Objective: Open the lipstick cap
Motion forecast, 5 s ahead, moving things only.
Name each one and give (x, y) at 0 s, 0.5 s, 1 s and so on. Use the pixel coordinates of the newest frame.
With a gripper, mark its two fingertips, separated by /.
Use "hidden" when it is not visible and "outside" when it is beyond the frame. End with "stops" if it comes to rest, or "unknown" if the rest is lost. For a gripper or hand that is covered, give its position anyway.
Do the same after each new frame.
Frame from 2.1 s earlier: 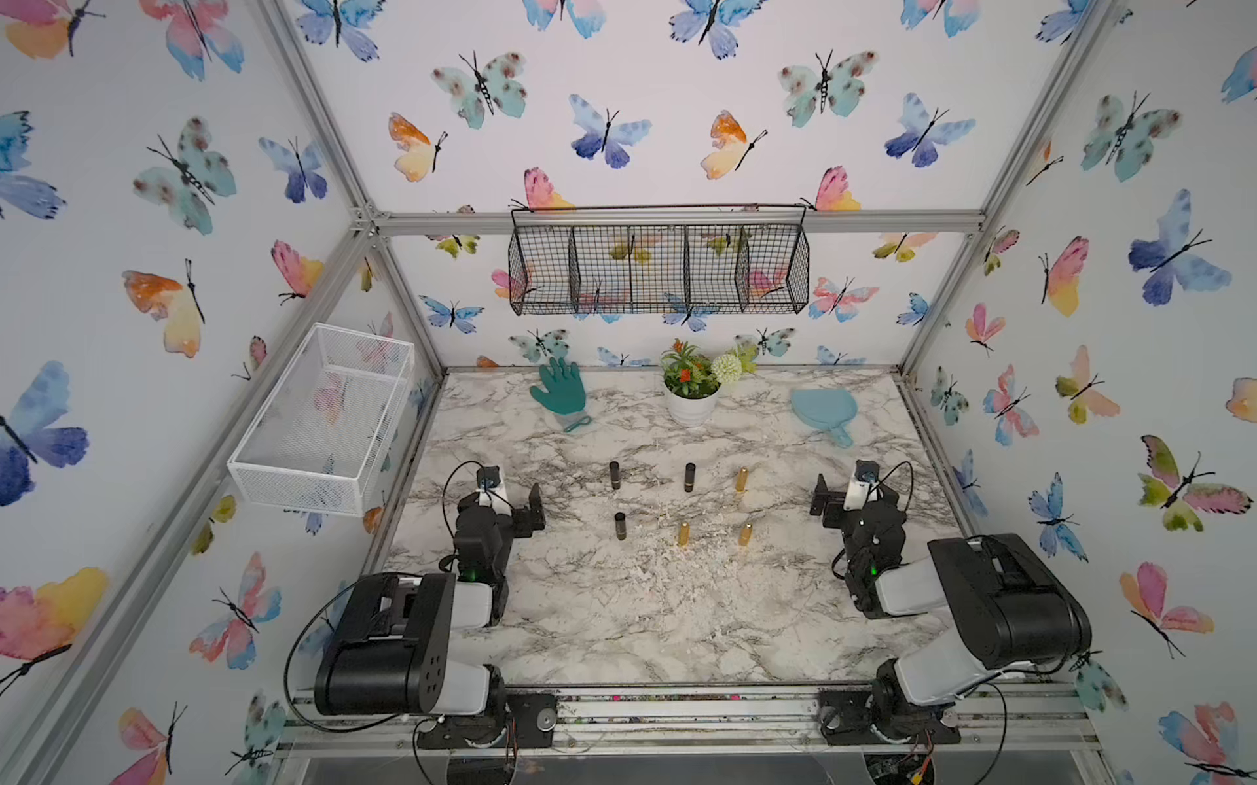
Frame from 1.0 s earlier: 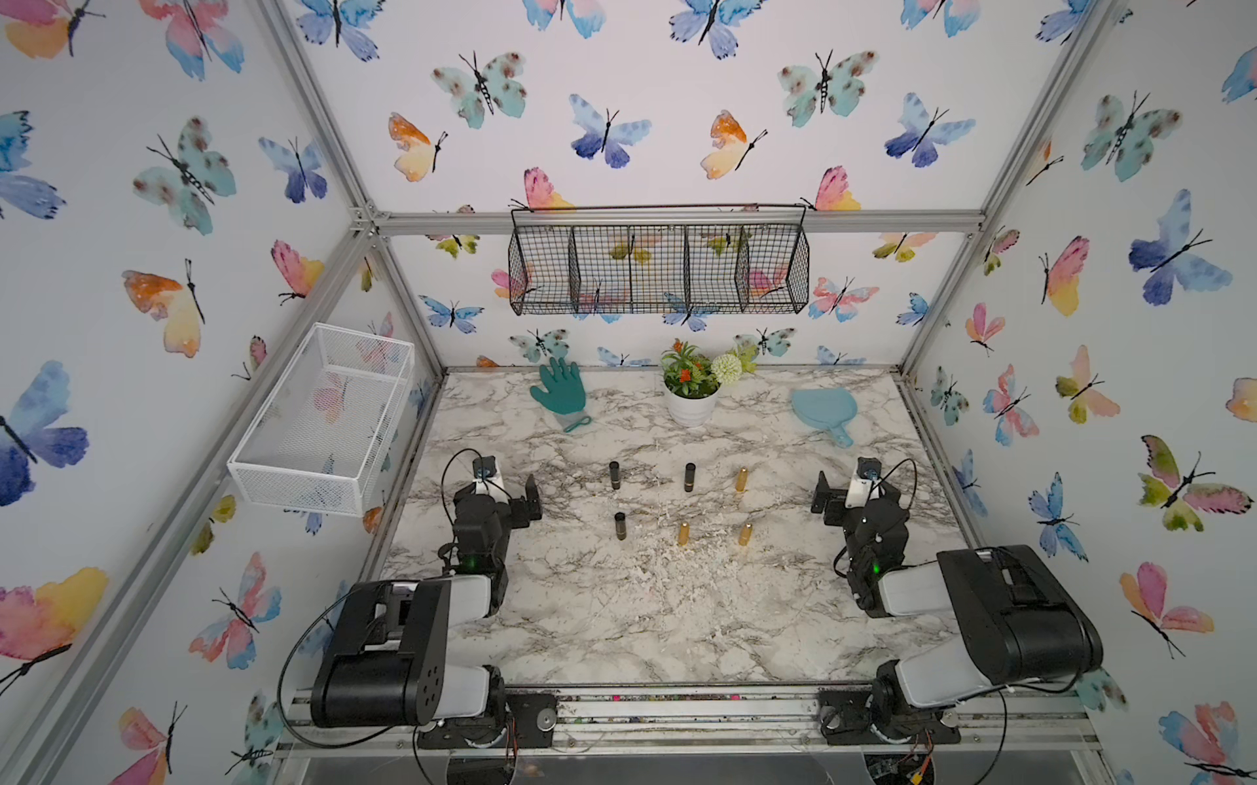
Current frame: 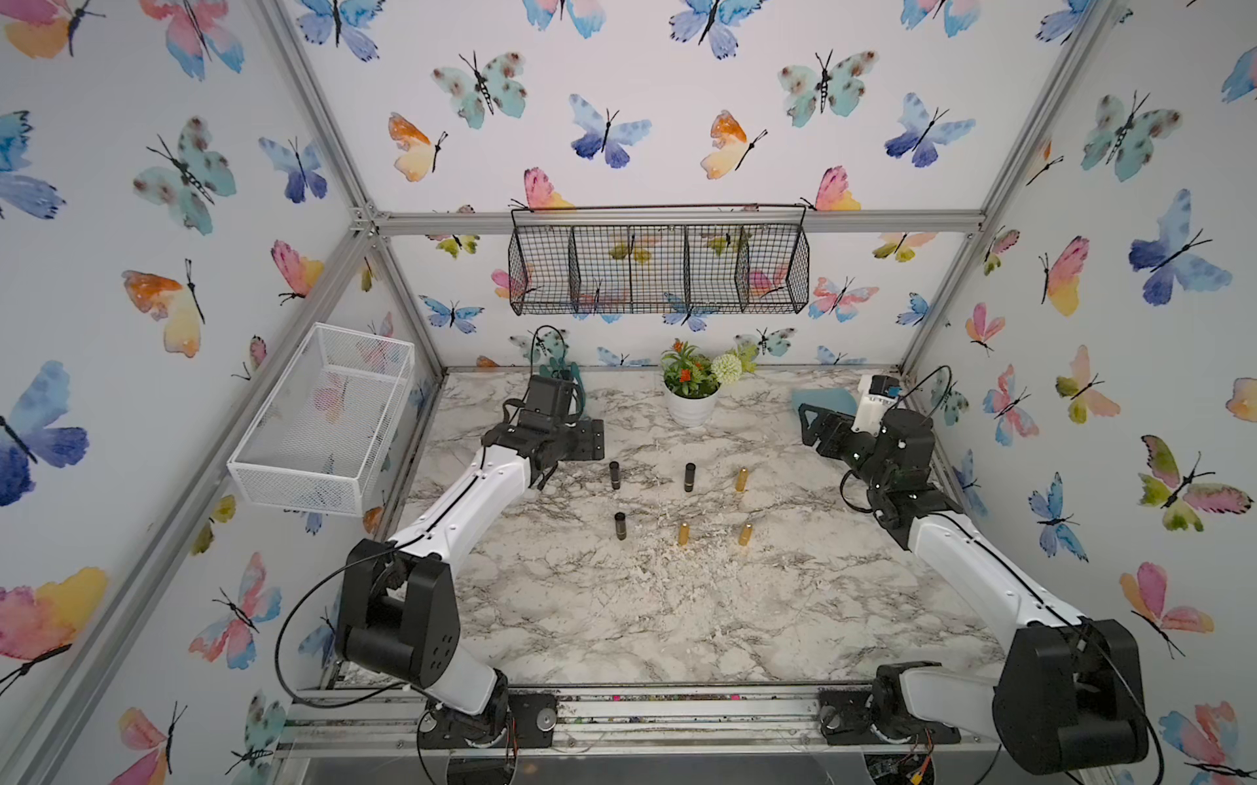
black lipstick cap: (615, 471) (615, 471) (615, 471) (615, 471) (616, 464) (620, 440) (626, 459) (628, 461) (628, 461) (622, 451) hidden
black and gold lipstick body: (615, 479) (615, 479) (615, 479) (615, 479) (616, 472) (621, 447) (632, 464) (634, 467) (634, 467) (631, 460) (634, 455)
robot's left gripper: (560, 437)/(602, 438) (595, 463)/(622, 466) (606, 467)/(628, 470) (610, 463)/(625, 466) (612, 472)/(620, 473) (614, 426)/(622, 427) (620, 454)/(629, 453) (625, 459)/(633, 459) (619, 455)/(627, 455) (614, 446)/(621, 445) (557, 417)/(565, 415)
robot's right gripper: (799, 409)/(830, 416) (738, 426)/(773, 429) (737, 429)/(771, 431) (736, 430)/(770, 432) (734, 432)/(766, 434) (673, 458)/(701, 439) (632, 476)/(653, 445) (626, 481)/(638, 459) (626, 477)/(630, 469) (626, 468)/(631, 459) (646, 471)/(651, 463)

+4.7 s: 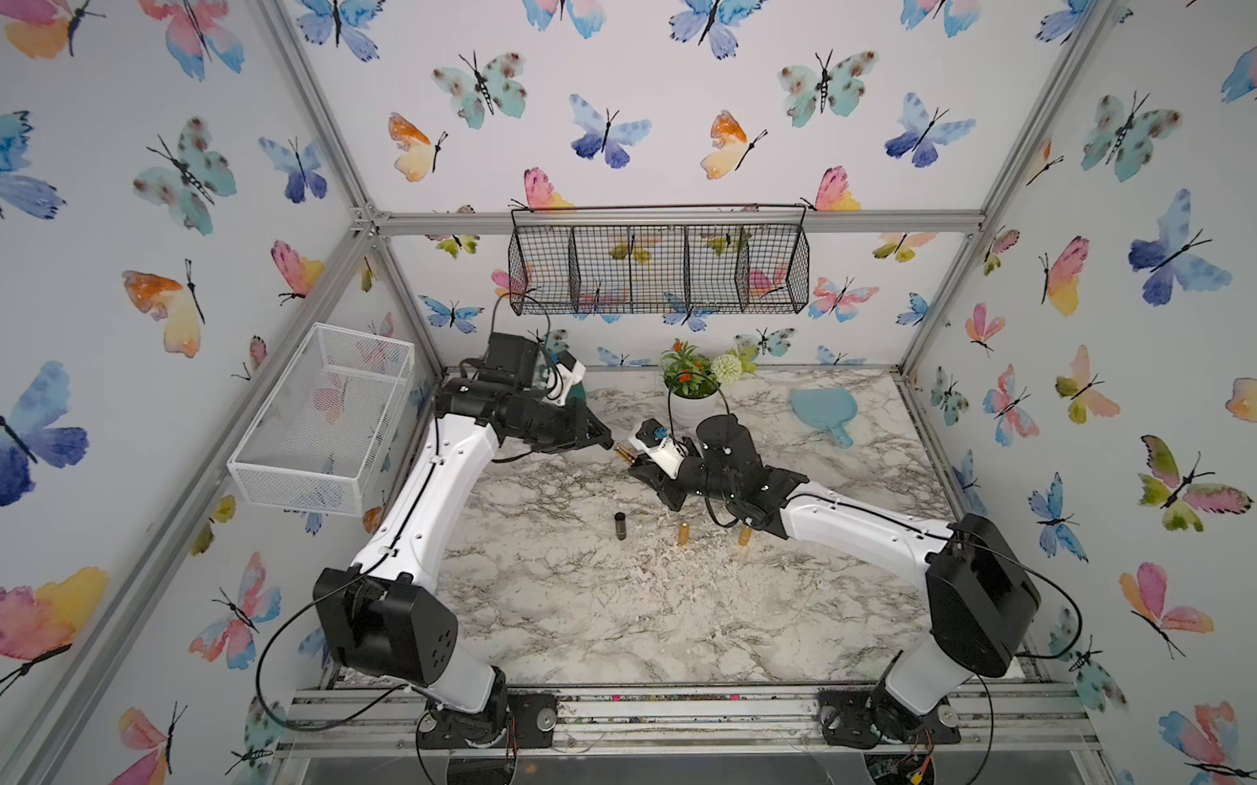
black lipstick cap: (605, 442) hidden hidden hidden (575, 473) stops
robot's left gripper: (599, 436)/(607, 435) (552, 439)/(560, 436) (561, 461)/(569, 459) (571, 473)/(579, 472) (565, 475)/(588, 474) (575, 426)/(600, 423) (603, 447)/(625, 443) (612, 452)/(630, 449) (617, 457)/(627, 455) (621, 457)/(626, 456) (605, 434)/(610, 433)

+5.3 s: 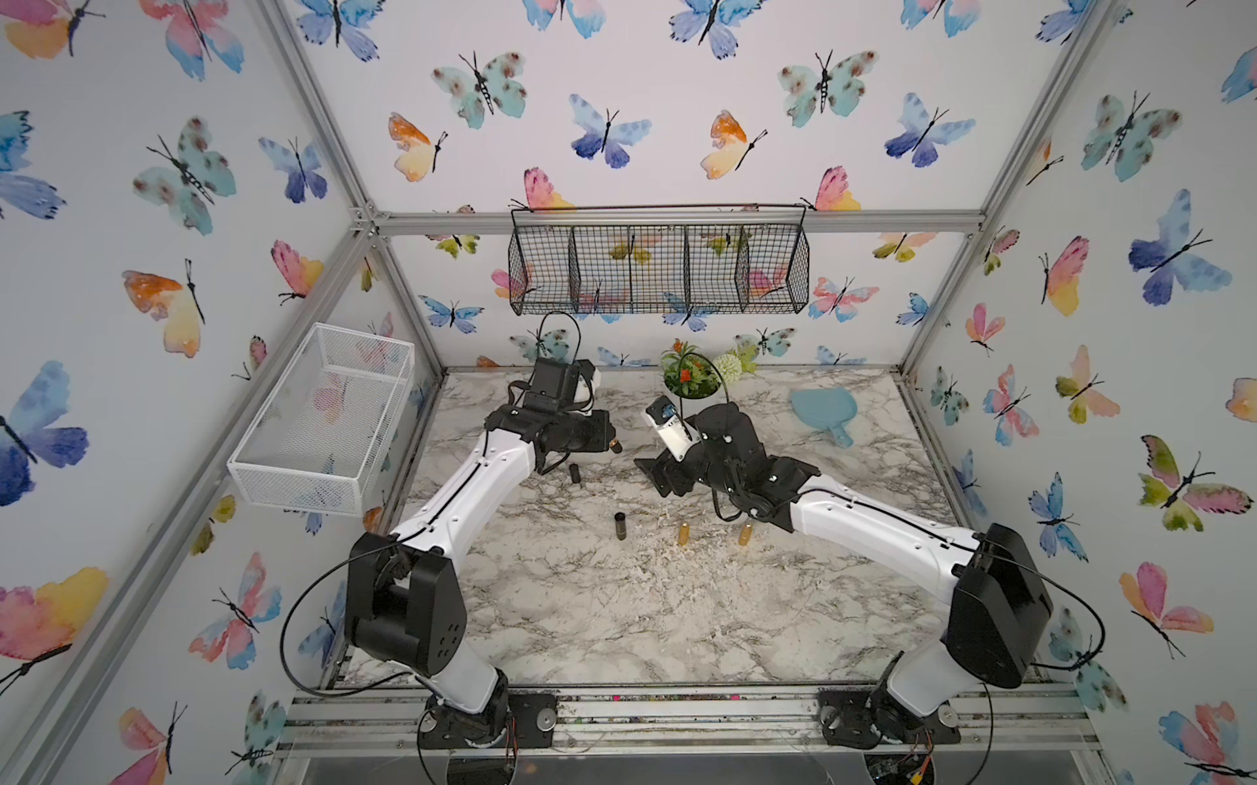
black lipstick cap: hidden hidden hidden hidden hidden (689, 473) (689, 473) (689, 473) (689, 473) (689, 474) (673, 454)
robot's left gripper: (604, 432)/(611, 432) (603, 454)/(610, 455) (608, 458)/(616, 458) (609, 464)/(622, 465) (607, 453)/(629, 456) (656, 439)/(682, 446) (676, 456)/(700, 465) (686, 466)/(704, 473) (689, 466)/(703, 471) (688, 473)/(698, 476) (681, 470)/(688, 473)
robot's right gripper: (635, 463)/(664, 432) (652, 455)/(689, 421) (654, 452)/(696, 418) (656, 452)/(698, 419) (661, 452)/(704, 420) (696, 435)/(746, 406) (707, 441)/(758, 411) (707, 448)/(757, 418) stops

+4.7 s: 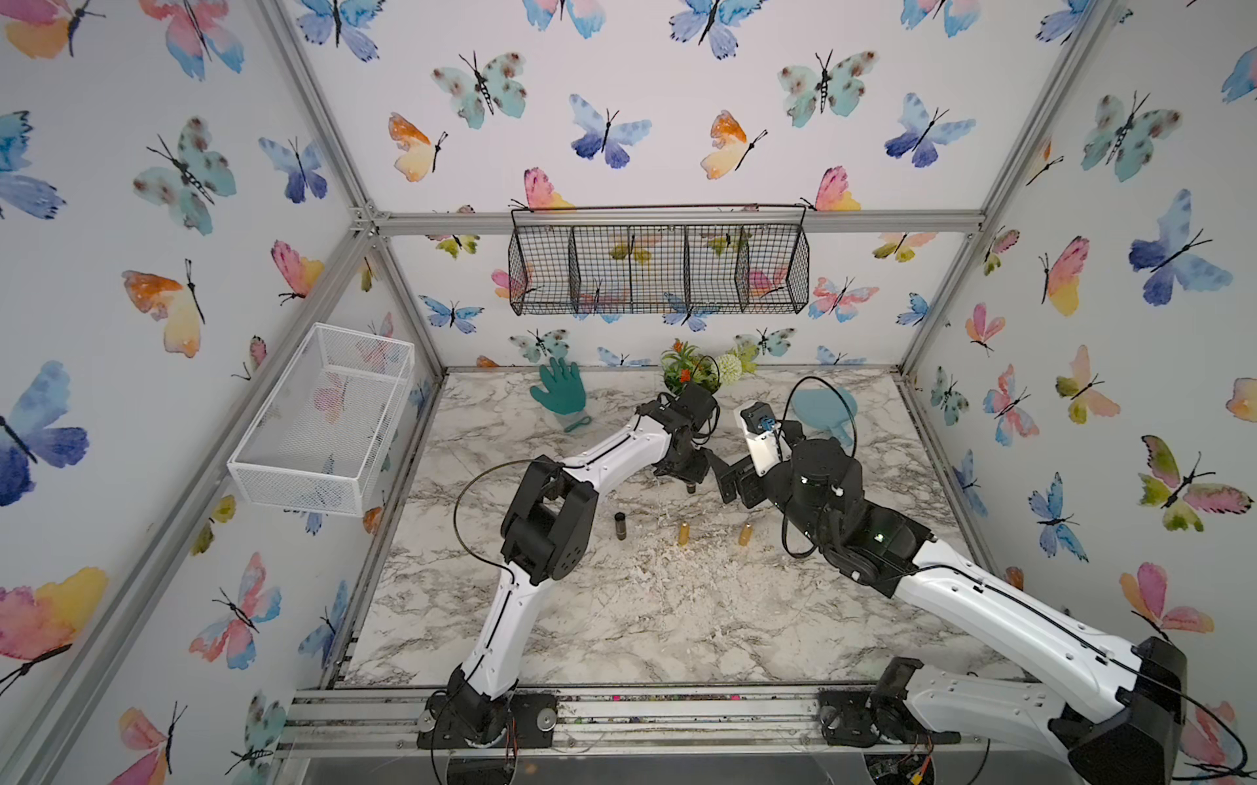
black lipstick cap: (689, 475) (658, 435) (640, 450) (640, 453) (641, 452) (644, 450) (647, 442) (635, 423) hidden hidden hidden
black and gold lipstick body: (691, 483) (662, 443) (646, 458) (646, 461) (647, 460) (651, 458) (662, 455) (675, 454) (690, 445) (708, 431) (709, 430)
robot's left gripper: (689, 473)/(696, 476) (659, 435)/(666, 436) (631, 446)/(638, 446) (634, 446)/(641, 446) (638, 447)/(645, 447) (639, 444)/(646, 444) (644, 436)/(649, 435) (646, 433)/(652, 431) (612, 394)/(617, 392) (663, 455)/(670, 456) (654, 470)/(661, 471)
robot's right gripper: (707, 453)/(756, 423) (687, 470)/(728, 440) (647, 476)/(677, 445) (639, 473)/(658, 450) (640, 470)/(657, 449) (648, 467)/(655, 459) (658, 461)/(665, 453) (663, 459)/(670, 451) (702, 480)/(709, 473) (710, 450)/(718, 443) (711, 449)/(719, 442)

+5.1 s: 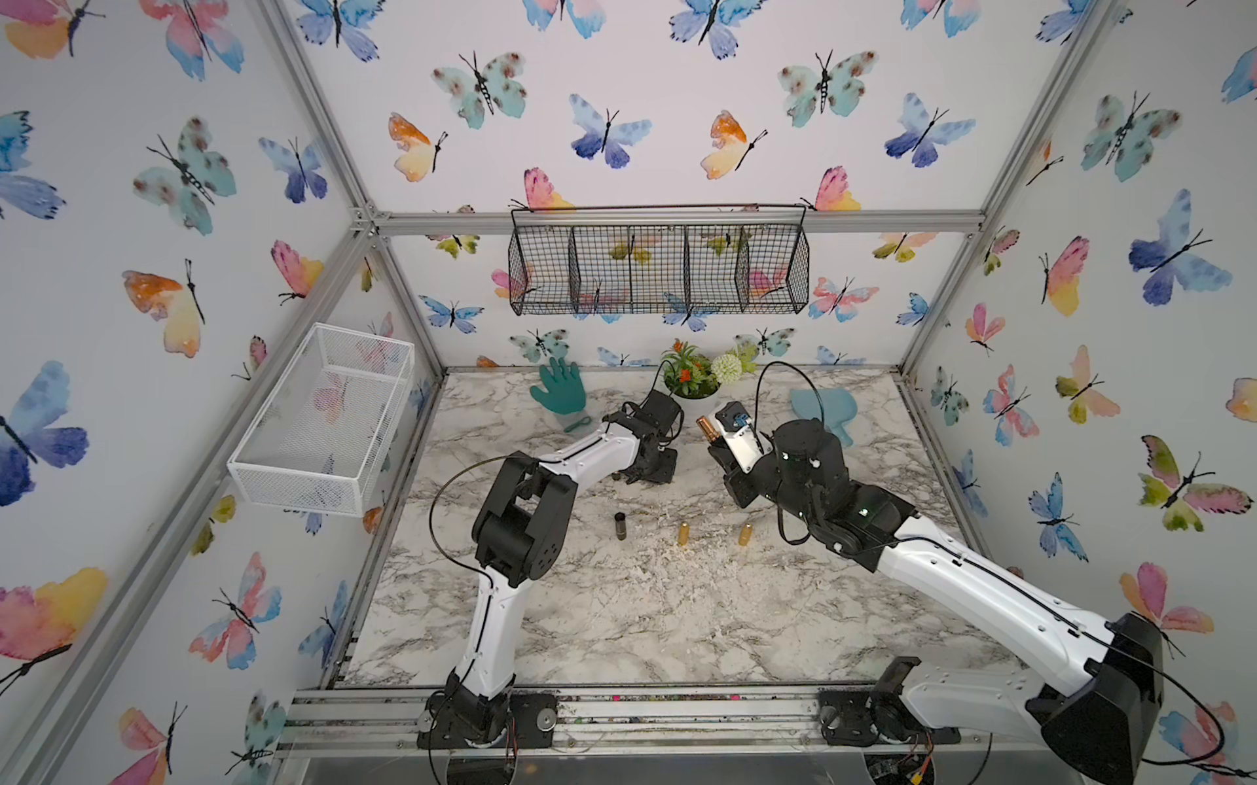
black and gold lipstick body: (709, 430) (708, 431) (706, 436) (689, 448) (675, 452) (670, 453) (668, 453) (668, 453) (684, 456) hidden hidden
robot's left gripper: (652, 472)/(660, 474) (650, 478)/(666, 482) (651, 437)/(676, 441) (630, 411)/(651, 406) (651, 437)/(668, 433) (658, 441)/(669, 439) (661, 442)/(667, 441) (663, 443)/(667, 443) (666, 437)/(673, 438) (687, 459)/(694, 462) (685, 462)/(692, 465)
robot's right gripper: (710, 450)/(719, 442) (710, 450)/(718, 443) (709, 455)/(717, 448) (691, 466)/(699, 459) (675, 469)/(682, 461) (668, 468)/(675, 460) (667, 467)/(673, 460) (663, 470)/(677, 453) (693, 443)/(713, 426) (719, 442)/(748, 424) (727, 445)/(759, 427)

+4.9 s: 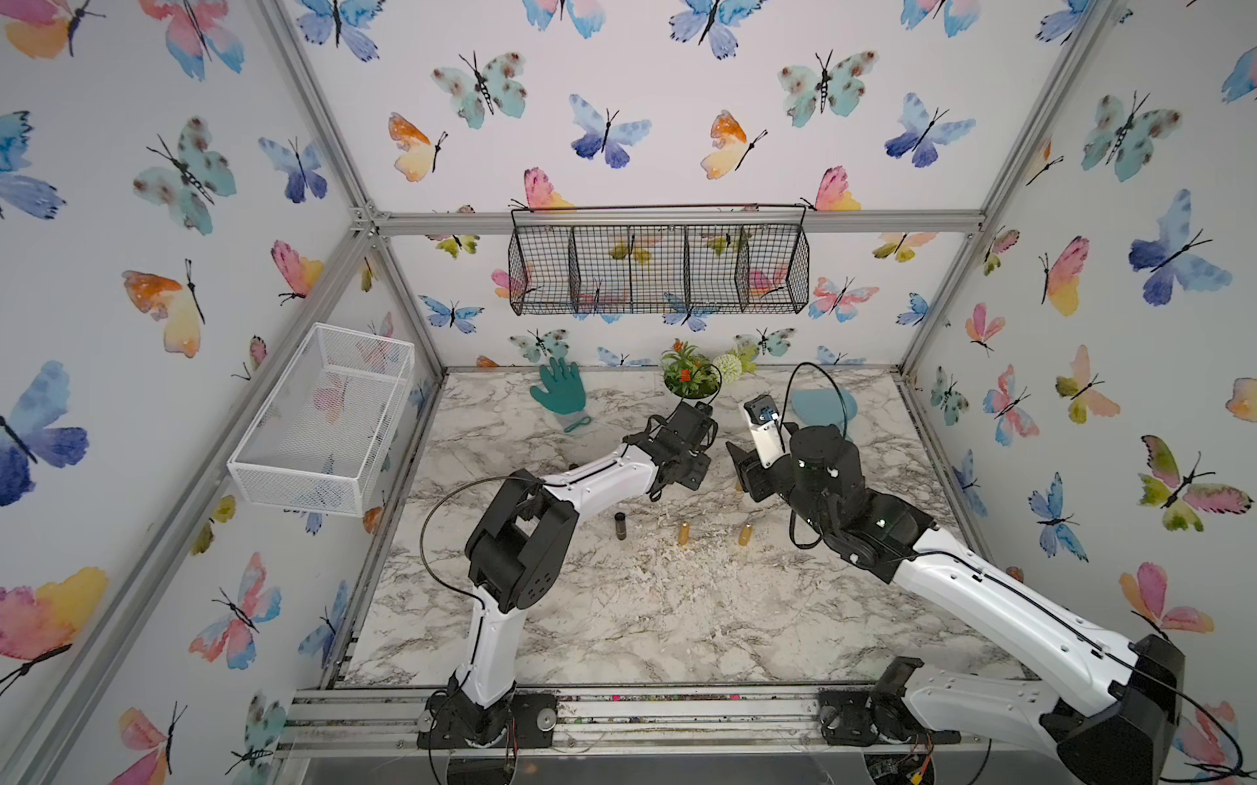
gold lipstick: (740, 479) hidden hidden hidden (740, 479) hidden hidden hidden hidden (695, 422) (677, 439)
robot's left gripper: (685, 461)/(692, 464) (683, 466)/(690, 470) (681, 469)/(693, 474) (686, 450)/(707, 459) (722, 418)/(746, 428) (739, 460)/(761, 473) (737, 465)/(757, 477) (738, 471)/(751, 480) (742, 472)/(748, 476) (711, 442)/(718, 444) (662, 425)/(668, 424)
robot's right gripper: (727, 445)/(758, 427) (725, 448)/(766, 425) (727, 445)/(780, 420) (731, 442)/(785, 420) (749, 431)/(807, 414) (754, 439)/(812, 424) (752, 442)/(809, 426) (746, 446)/(799, 429) (744, 447)/(797, 429) (735, 454)/(783, 432) (687, 465)/(719, 440)

